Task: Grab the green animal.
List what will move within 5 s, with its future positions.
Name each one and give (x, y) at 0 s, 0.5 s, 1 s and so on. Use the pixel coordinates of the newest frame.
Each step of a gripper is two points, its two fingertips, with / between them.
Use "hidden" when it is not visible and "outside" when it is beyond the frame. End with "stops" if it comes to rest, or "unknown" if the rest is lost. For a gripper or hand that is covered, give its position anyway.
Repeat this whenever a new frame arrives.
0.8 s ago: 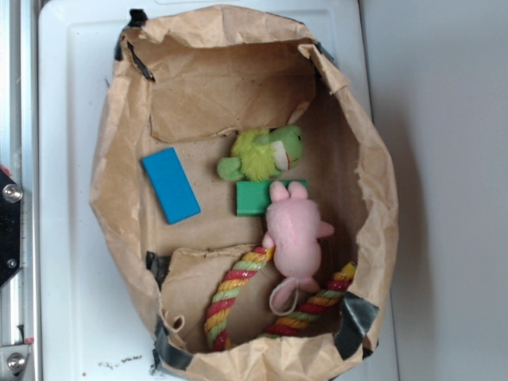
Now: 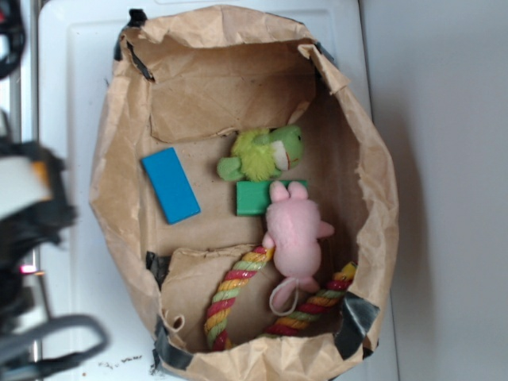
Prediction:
robot's right gripper: (35, 191)/(49, 322) (179, 192)/(222, 295) (248, 159)/(310, 243) (277, 132)/(331, 206) (274, 129)/(326, 199) (275, 129)/(326, 199) (276, 129)/(327, 198) (261, 130)/(312, 186) (269, 122)/(324, 170) (275, 115)/(330, 161) (283, 109)/(341, 150)

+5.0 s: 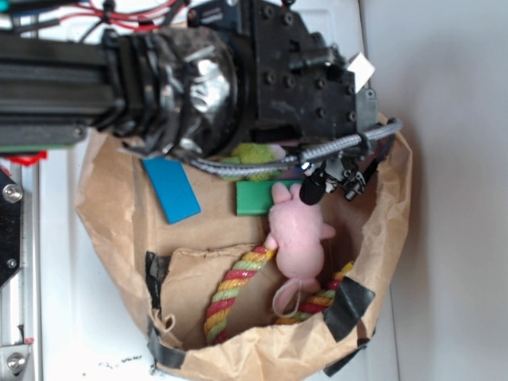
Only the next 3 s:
green plush animal: (263, 153) (263, 151) (239, 162) (228, 167) (234, 169) (247, 168) (258, 166)
pink plush bunny: (298, 240) (298, 240) (291, 244) (285, 247) stops
green block: (271, 198) (271, 198) (245, 211) (229, 219) stops
robot's right gripper: (283, 109)/(341, 150) (285, 118)/(341, 160) (256, 139)/(308, 183) (243, 148)/(291, 195) (257, 156)/(286, 184) (264, 150)/(292, 174) (278, 140)/(303, 172)

